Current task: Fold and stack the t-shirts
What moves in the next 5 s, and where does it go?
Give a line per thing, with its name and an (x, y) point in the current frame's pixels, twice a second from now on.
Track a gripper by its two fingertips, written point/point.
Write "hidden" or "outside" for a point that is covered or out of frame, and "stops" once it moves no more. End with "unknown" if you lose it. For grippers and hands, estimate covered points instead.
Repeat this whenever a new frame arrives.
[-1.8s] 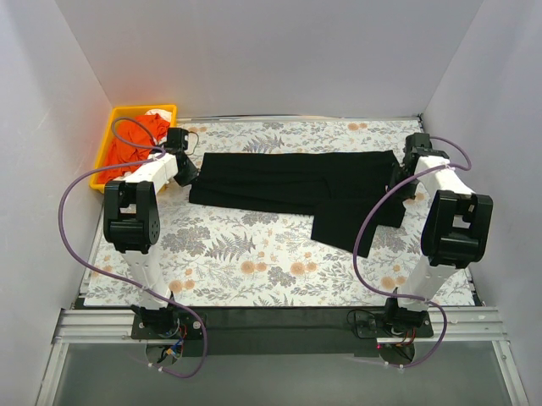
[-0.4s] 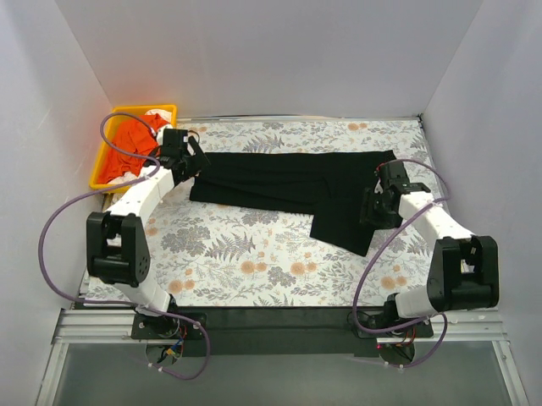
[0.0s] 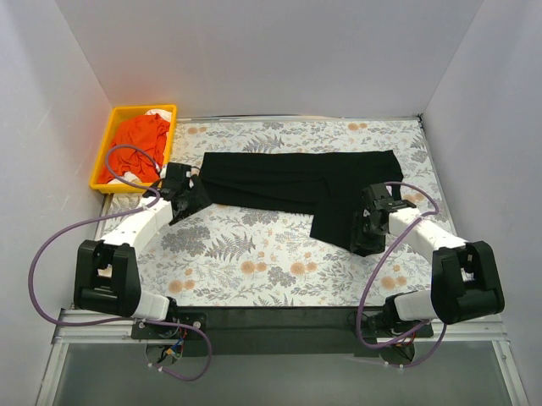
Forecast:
black t-shirt: (307, 189) (307, 189) (305, 184) (304, 183) (303, 182) (303, 184) (303, 184) (303, 184) (303, 184) (304, 194) (305, 206)
robot's left gripper: (182, 217)/(205, 205) (185, 222)/(208, 211) (187, 224)/(210, 212) (190, 222)/(212, 211) (192, 223)/(212, 212) (188, 214)/(207, 201) (180, 209)/(197, 193) (185, 201)/(200, 186) (191, 197)/(197, 191) (190, 201)/(192, 199) (186, 235)/(190, 231)
robot's right gripper: (352, 250)/(366, 253) (362, 252)/(363, 252) (357, 191)/(357, 191) (354, 158)/(355, 158) (354, 155)/(356, 155) (366, 166)/(379, 169) (392, 216)/(403, 226) (389, 212)/(398, 223) (391, 210)/(397, 217) (403, 218)/(403, 218) (406, 228)/(412, 233)

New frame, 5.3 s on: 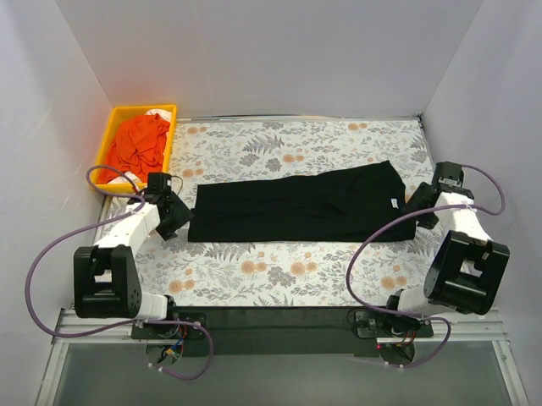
black t-shirt: (307, 207) (307, 207) (307, 207) (307, 207) (306, 207) (306, 208) (303, 211) (302, 213) (300, 203) (304, 195) (304, 195)
robot's left gripper: (176, 234)/(190, 222) (191, 221)/(207, 210) (193, 223)/(209, 211) (192, 225)/(209, 214) (195, 224)/(211, 213) (200, 227)/(211, 219) (190, 240)/(205, 226) (209, 204)/(230, 196) (220, 210)/(238, 204) (242, 223)/(258, 212) (228, 218)/(239, 213)
robot's right gripper: (405, 216)/(417, 224) (354, 190)/(368, 198) (334, 196)/(347, 206) (321, 183)/(333, 192) (334, 173)/(346, 180) (377, 211)/(389, 219) (393, 213)/(407, 223) (365, 220)/(377, 228) (355, 214)/(365, 222) (374, 162)/(385, 167) (330, 189)/(341, 193)

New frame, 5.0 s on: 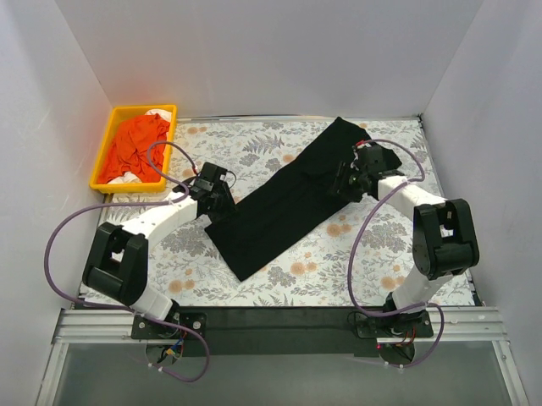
black t-shirt: (304, 195) (307, 194) (313, 200) (317, 204) stops
robot's left gripper: (228, 219)/(237, 214) (233, 232)/(241, 228) (255, 251)/(266, 245) (241, 258)/(259, 249) (220, 254)/(246, 242) (214, 261)/(240, 251) (218, 262)/(243, 254) (226, 261)/(246, 255) (228, 263)/(248, 257) (233, 262)/(245, 259) (235, 261)/(237, 260)
robot's right gripper: (328, 192)/(339, 196) (334, 190)/(343, 194) (353, 193)/(364, 196) (309, 232)/(322, 231) (300, 267)/(313, 263) (286, 278)/(297, 271) (293, 286)/(305, 279) (281, 300)/(292, 289) (285, 301)/(290, 295) (288, 298)/(291, 295) (295, 298)/(296, 297)

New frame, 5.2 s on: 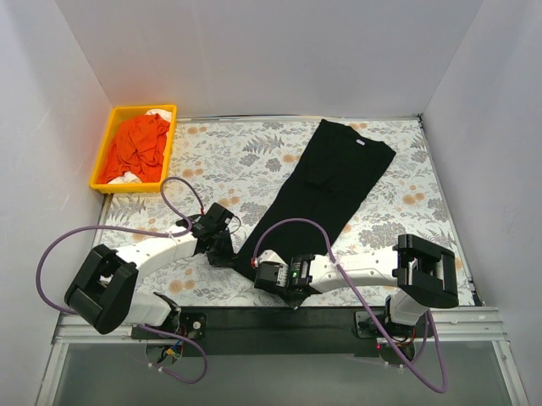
black t-shirt: (315, 208) (314, 211) (314, 211) (314, 211) (314, 211) (323, 206) stops
robot's left gripper: (232, 266)/(235, 265) (220, 268)/(238, 262) (225, 254)/(244, 249) (260, 216)/(272, 215) (267, 234)/(274, 232) (295, 237)/(306, 230) (277, 239)/(292, 234) (271, 273)/(285, 272) (274, 275)/(286, 275) (277, 277)/(285, 277) (275, 278)/(279, 278)
robot's right gripper: (296, 299)/(297, 298) (286, 302)/(295, 293) (322, 249)/(336, 248) (345, 198)/(354, 201) (339, 184)/(348, 187) (341, 156)/(349, 158) (347, 193)/(358, 194) (345, 273)/(354, 275) (344, 281)/(353, 283) (345, 286)/(353, 287) (349, 288)/(350, 288)

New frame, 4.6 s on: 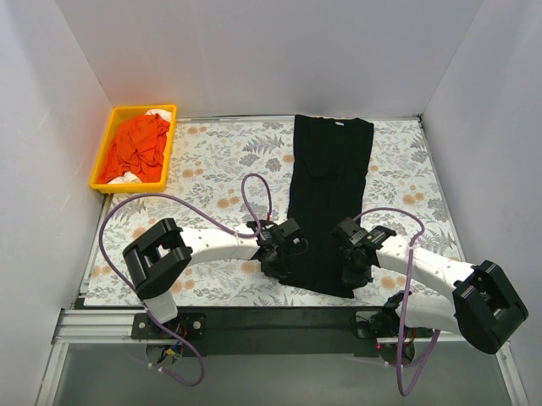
robot's left gripper: (279, 277)/(284, 278) (274, 277)/(277, 277) (265, 289)/(270, 289) (267, 269)/(278, 268) (287, 209)/(294, 208) (291, 191)/(297, 190) (288, 175)/(297, 174) (258, 195)/(277, 191) (252, 273)/(271, 271) (264, 276)/(280, 275) (274, 277)/(279, 277)
robot's right gripper: (346, 287)/(351, 287) (349, 289)/(350, 289) (347, 292)/(348, 292) (341, 270)/(351, 272) (346, 221)/(355, 223) (345, 199)/(353, 199) (349, 180)/(357, 181) (342, 220)/(358, 221) (335, 284)/(351, 286) (339, 292)/(350, 294) (341, 293)/(343, 294)

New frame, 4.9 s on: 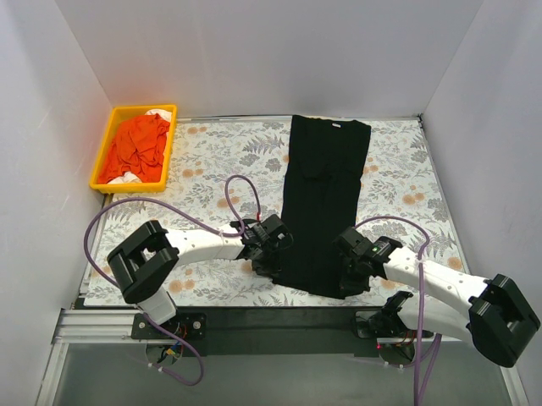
black t-shirt: (321, 206) (316, 210) (316, 192) (317, 183) (318, 180) (318, 179) (318, 179) (318, 179) (318, 179) (309, 191) (304, 199)
robot's left gripper: (273, 277)/(279, 277) (262, 285)/(265, 285) (269, 228)/(272, 228) (280, 189)/(283, 188) (284, 183)/(287, 183) (275, 181)/(284, 180) (275, 183)/(284, 181) (278, 218)/(282, 217) (278, 219)/(282, 218) (270, 241)/(274, 240) (267, 247)/(270, 246)
robot's right gripper: (341, 293)/(345, 294) (339, 295)/(340, 295) (341, 252)/(342, 252) (348, 205)/(349, 205) (351, 201)/(352, 201) (348, 201)/(357, 202) (326, 195)/(333, 194) (318, 209)/(323, 208) (337, 168)/(343, 168) (323, 207)/(331, 209) (292, 241)/(294, 241)

